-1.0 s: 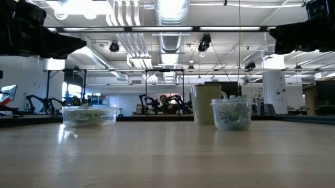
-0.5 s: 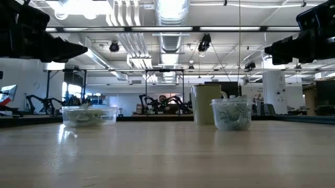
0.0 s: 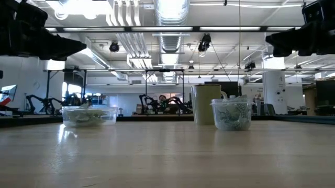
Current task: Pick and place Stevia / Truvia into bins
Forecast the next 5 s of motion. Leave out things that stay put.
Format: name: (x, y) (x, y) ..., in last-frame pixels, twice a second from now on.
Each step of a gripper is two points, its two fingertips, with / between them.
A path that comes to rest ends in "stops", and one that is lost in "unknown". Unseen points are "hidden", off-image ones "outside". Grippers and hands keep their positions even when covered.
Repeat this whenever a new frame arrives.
robot's right gripper: (270, 38)/(266, 40) (264, 46)/(261, 47) stops

